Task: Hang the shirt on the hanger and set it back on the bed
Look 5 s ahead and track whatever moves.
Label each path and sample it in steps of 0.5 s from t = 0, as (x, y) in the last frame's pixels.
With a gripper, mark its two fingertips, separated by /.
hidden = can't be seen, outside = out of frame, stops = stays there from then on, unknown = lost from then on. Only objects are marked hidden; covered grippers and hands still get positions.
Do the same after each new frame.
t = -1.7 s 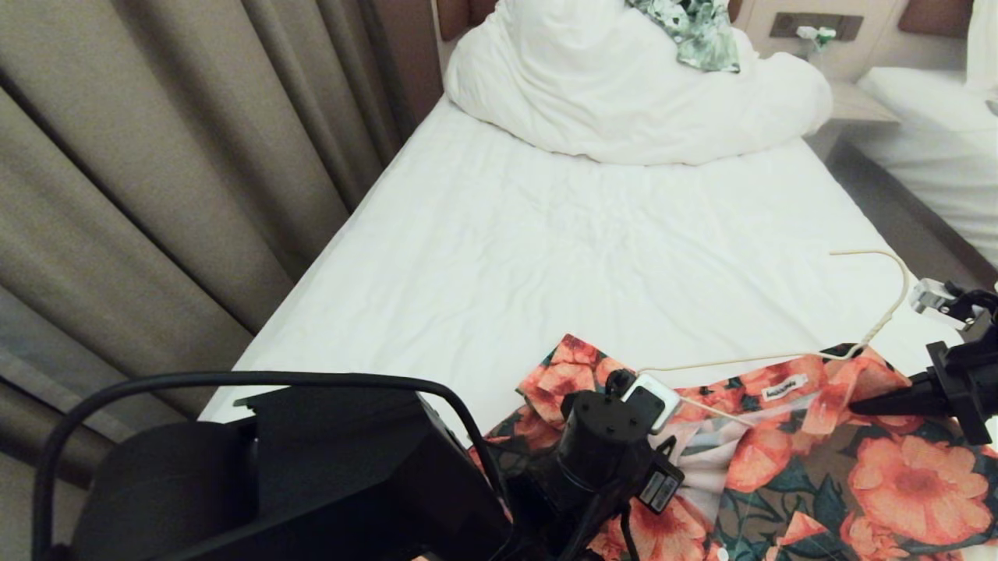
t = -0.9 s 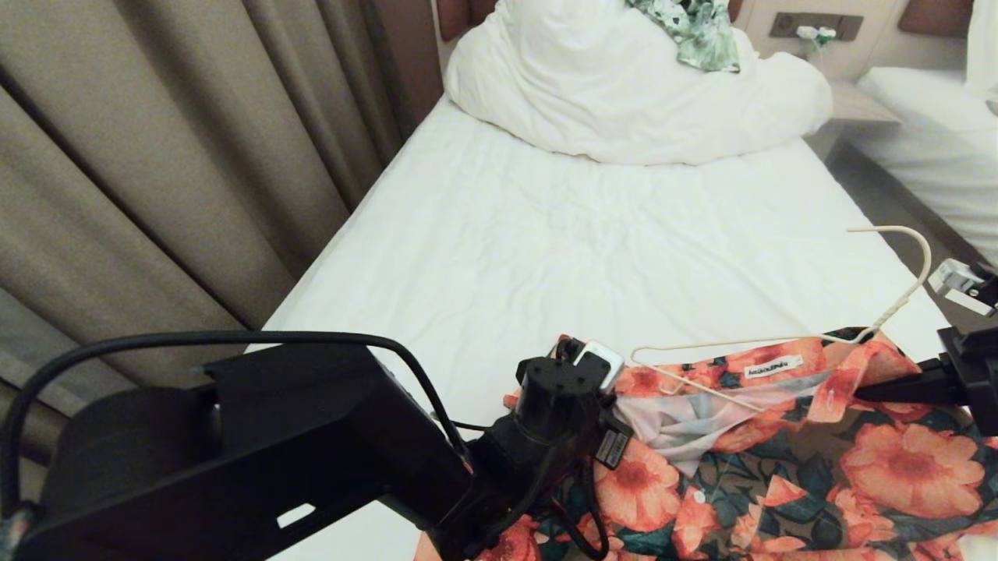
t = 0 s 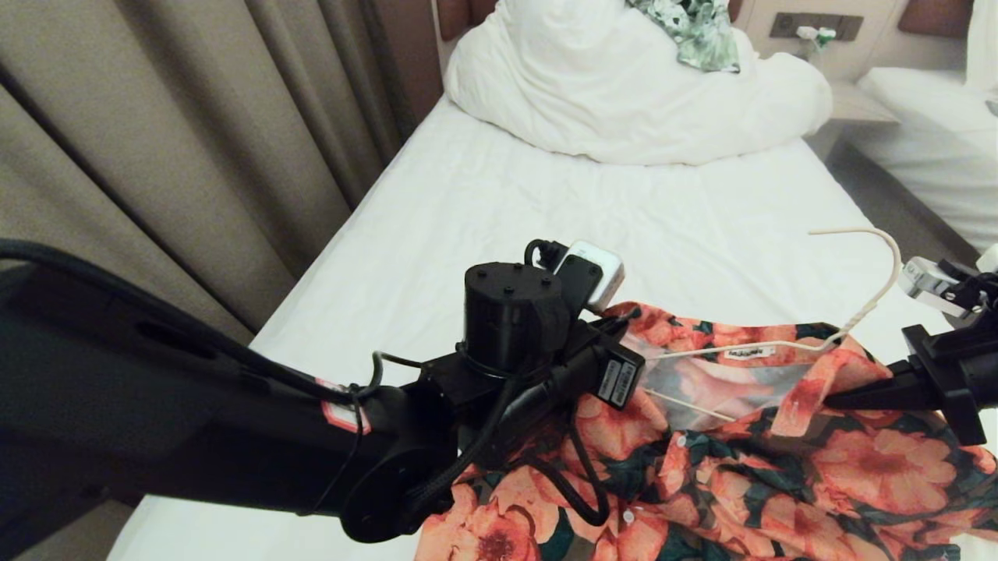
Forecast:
orange floral shirt: (724, 447) (735, 449) (743, 440) (742, 433) (713, 415) (699, 406) stops
cream wire hanger: (814, 377) (796, 363) (809, 337) (825, 313) (813, 301) (811, 302) (804, 305) hidden hidden hidden (772, 309)
robot's left gripper: (620, 323)/(621, 324) (676, 328)/(678, 329) (763, 313)/(766, 314) (837, 295)/(840, 297) (887, 353)/(892, 356) (856, 369)/(980, 445) (770, 451)/(881, 553) (773, 335)/(776, 336) (793, 264)/(845, 292) (748, 228)/(859, 288) (743, 210)/(868, 273)
robot's right gripper: (813, 393)/(813, 390) (789, 377)/(788, 373) (784, 367)/(782, 362) (768, 354)/(766, 349) (762, 354)/(760, 349) (764, 348)/(762, 343) (765, 338)/(763, 333) (756, 326)/(755, 322) (743, 333)/(742, 329) stops

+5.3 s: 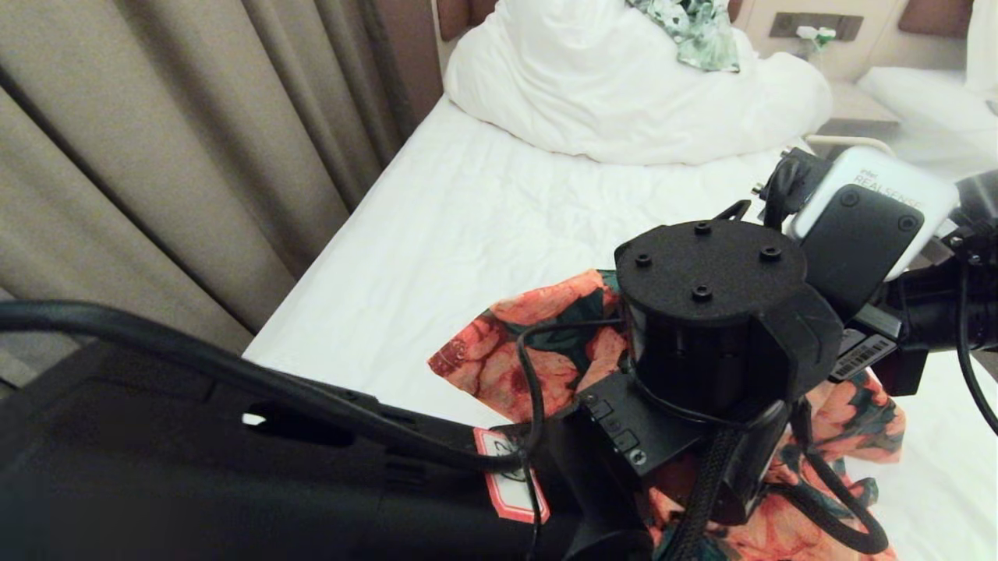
orange floral shirt: (692, 408) (691, 411) (690, 413) (692, 416) (697, 417) (699, 415) (702, 413) (716, 407) (730, 402) (739, 393) (733, 374)
cream wire hanger: (772, 309) (770, 310) (768, 311) (766, 310) (763, 304) (760, 292) (756, 280) (753, 278) (751, 275) (746, 265) (736, 226)
robot's left gripper: (746, 207)/(874, 271) (745, 210)/(873, 274) (784, 223)/(836, 248) (807, 233)/(814, 236) (806, 228)/(813, 231) (793, 198)/(801, 200) (791, 181)/(799, 184) (819, 193)/(829, 195) (773, 193)/(783, 194) (737, 154)/(747, 154) (726, 98)/(737, 98)
robot's right gripper: (741, 335)/(740, 331) (741, 335)/(740, 331) (743, 334)/(741, 330) (742, 331)/(741, 327) (750, 348)/(735, 309) (763, 347)/(739, 292) (788, 322)/(759, 265) (793, 311)/(753, 241) (815, 260)/(760, 205) (856, 208)/(779, 178) (860, 66)/(832, 91)

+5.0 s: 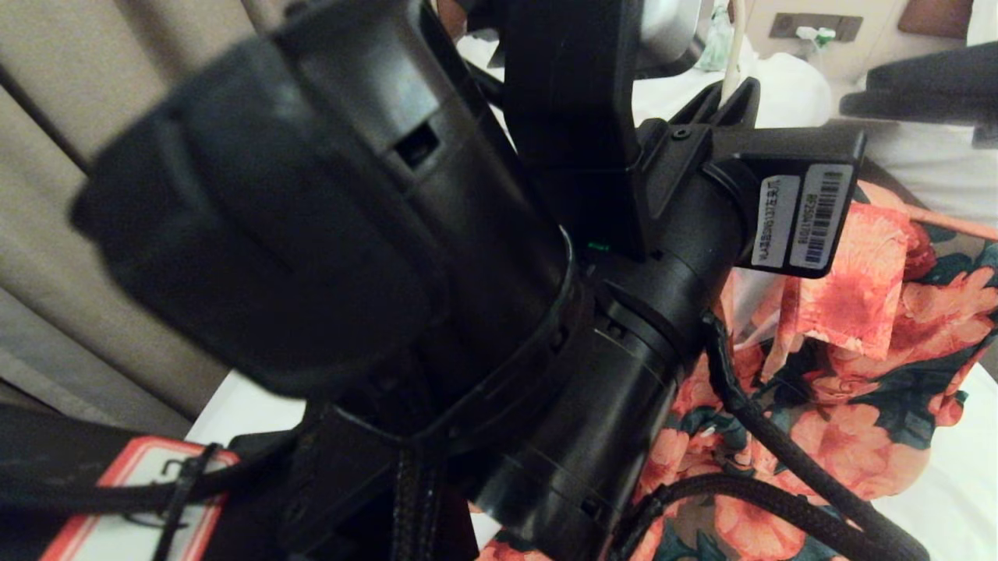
orange floral shirt: (733, 374) (697, 339) (671, 280) (625, 246) (649, 247) (661, 252) (647, 244) (648, 244) (651, 249) (654, 254) (658, 263)
cream wire hanger: (736, 226) (716, 157) (702, 55) hidden (679, 41) (684, 52) (665, 21) (674, 15) (678, 26) (685, 41) (692, 60)
robot's left gripper: (726, 98)/(737, 98) (681, 28)/(691, 27) outside outside outside outside outside outside outside outside outside
robot's right gripper: (860, 66)/(832, 91) (848, 13)/(847, 15) (861, 11)/(861, 12) (891, 57)/(890, 59) (921, 52)/(920, 53) outside outside outside (792, 237)/(793, 235) (806, 201)/(808, 200) (788, 166)/(791, 165)

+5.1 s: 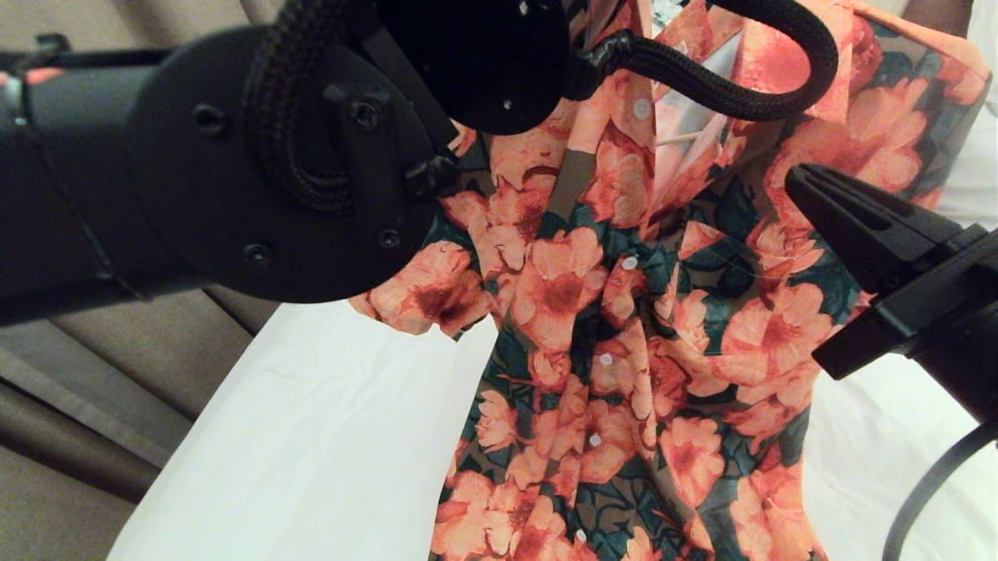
cream wire hanger: (694, 65) (696, 67) (698, 68) (706, 74) (708, 70) (706, 63) (704, 56) (702, 50) (702, 50) (699, 42) (695, 29)
robot's right gripper: (776, 163)/(779, 162) (772, 147)/(775, 146) (779, 94)/(782, 93) (686, 39)/(789, 10) (575, 27)/outside (539, 40)/(624, 10) (581, 20)/(584, 19) (573, 71)/(575, 70) (575, 72)/(578, 71) (567, 126)/(569, 125) (578, 128)/(581, 127)

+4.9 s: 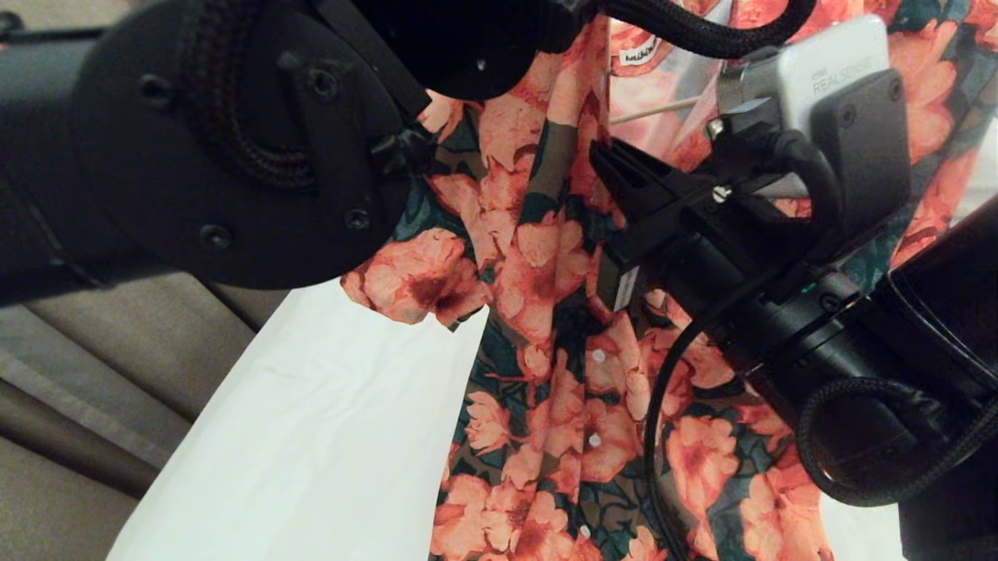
orange floral shirt: (652, 252) (657, 256) (660, 256) (664, 255) (667, 254) (667, 254) (667, 254) (671, 257) (676, 261) (677, 265) (677, 270)
cream wire hanger: (694, 28) (700, 35) hidden hidden hidden hidden hidden hidden hidden hidden (717, 42)
robot's right gripper: (575, 134)/(578, 133) (617, 32)/(620, 31) outside outside outside outside outside (539, 74)/(541, 75) (562, 43)/(564, 43) (563, 66)/(620, 61) (619, 156)/(709, 106)

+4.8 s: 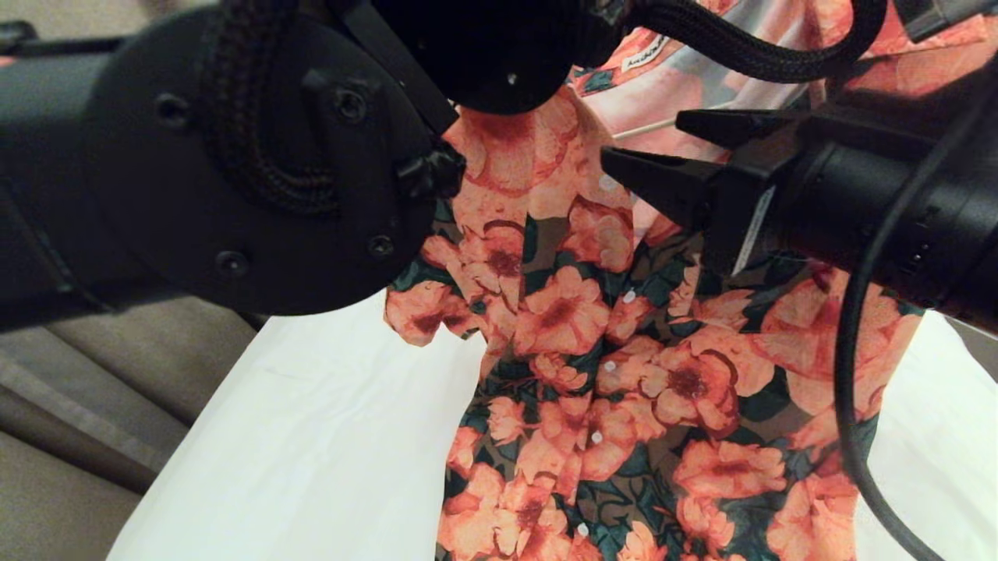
orange floral shirt: (677, 268) (677, 273) (677, 273) (673, 276) (668, 277) (661, 276) (655, 276) (654, 277) (642, 272) (637, 271) (643, 285)
cream wire hanger: (714, 39) (720, 47) (720, 47) (709, 49) (698, 51) (688, 53) (678, 55) (679, 57) (671, 43) (671, 42) (683, 70)
robot's right gripper: (585, 136)/(666, 103) (695, 179)/(792, 104) (828, 314)/(901, 194) outside outside outside outside (945, 171)/(962, 102) (854, 172)/(859, 127) (855, 193)/(855, 192) (851, 251)/(851, 249)

